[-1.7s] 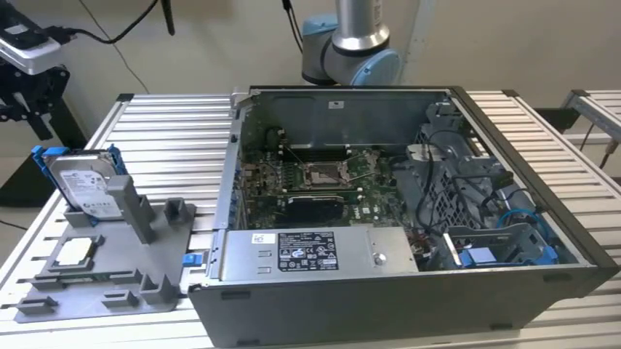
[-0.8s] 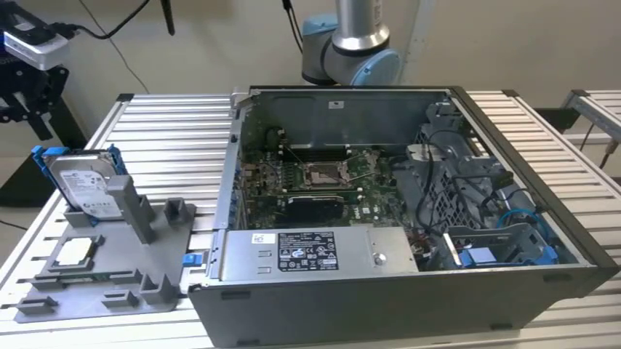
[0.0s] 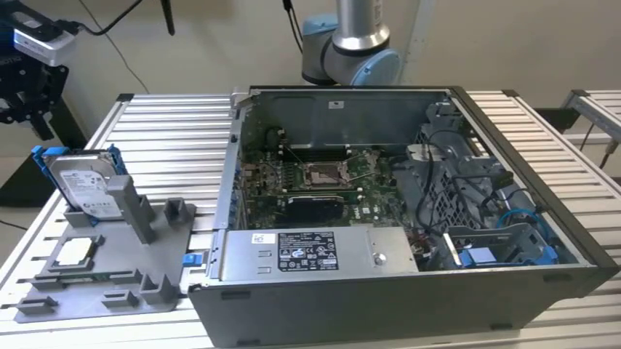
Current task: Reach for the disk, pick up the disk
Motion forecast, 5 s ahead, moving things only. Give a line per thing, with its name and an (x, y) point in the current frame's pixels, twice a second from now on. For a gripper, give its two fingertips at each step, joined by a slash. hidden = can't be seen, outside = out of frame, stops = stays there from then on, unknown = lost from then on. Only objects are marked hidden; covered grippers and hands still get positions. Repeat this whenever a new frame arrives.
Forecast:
gripper: (53, 149)/(53, 149) (55, 149)/(55, 149) (55, 150)/(55, 150) (54, 150)/(54, 150) (54, 150)/(54, 150) (54, 151)/(54, 151) (54, 152)/(54, 152) (67, 125)/(32, 166) (67, 126)/(33, 167) (69, 130)/(35, 170) (72, 134)/(39, 175)

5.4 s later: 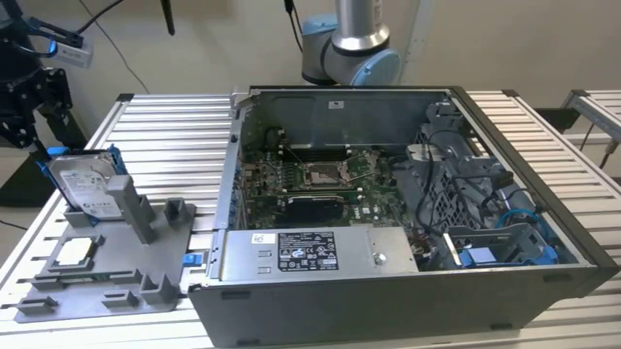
gripper: (73, 138)/(42, 178) (75, 141)/(46, 182) (77, 144)/(50, 185) (77, 148)/(54, 188) (79, 150)/(57, 191) (81, 155)/(60, 196) (82, 159)/(62, 200) (83, 161)/(64, 203) stops

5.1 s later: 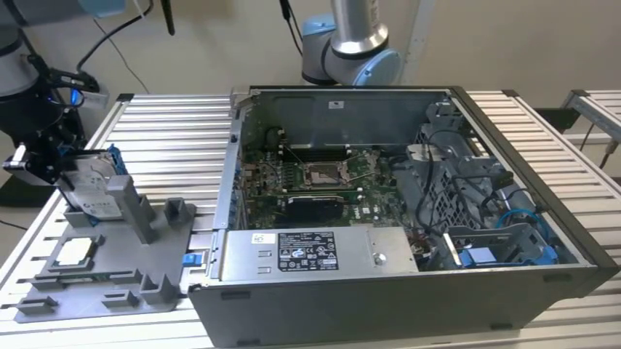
gripper: (84, 164)/(66, 207) (85, 167)/(67, 210) (85, 168)/(67, 211) (86, 168)/(68, 212) (86, 168)/(69, 212) (87, 168)/(69, 212) (87, 168)/(70, 212) (82, 194)/(82, 194) stops

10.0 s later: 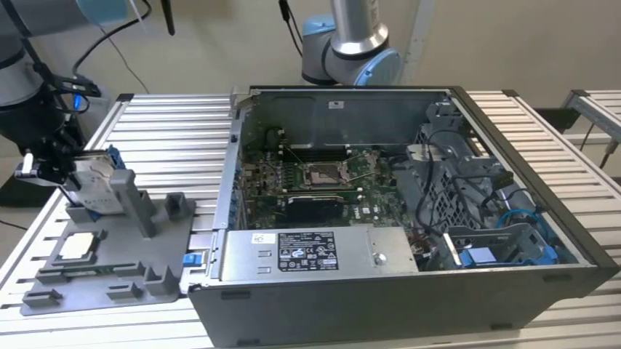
hard disk in blue caddy: (91, 182) (90, 180) (89, 179) (87, 177) (85, 174) (82, 171) (80, 167) (76, 161) (72, 155) (68, 150) (64, 144)
gripper: (81, 193)/(81, 193) (78, 189)/(78, 189) (77, 188)/(77, 188) (77, 187)/(77, 187) (75, 185)/(75, 185) (71, 181)/(71, 181) (67, 176)/(67, 176) (64, 170)/(64, 170) (60, 164)/(60, 164) (58, 159)/(58, 159) (56, 155)/(56, 155)

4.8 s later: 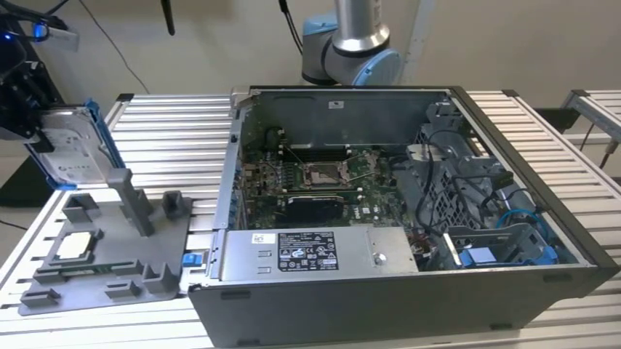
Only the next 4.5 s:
hard disk in blue caddy: (66, 146) (62, 139) (58, 132) (54, 125) (50, 117) (46, 108) (42, 99) (38, 91) (34, 83) (30, 74)
gripper: (57, 157)/(57, 157) (54, 153)/(54, 153) (49, 145)/(49, 145) (43, 137)/(43, 137) (39, 131)/(39, 131) (33, 121)/(33, 121) (27, 112)/(27, 112) (22, 104)/(22, 104) (18, 96)/(18, 96) (13, 88)/(13, 88)

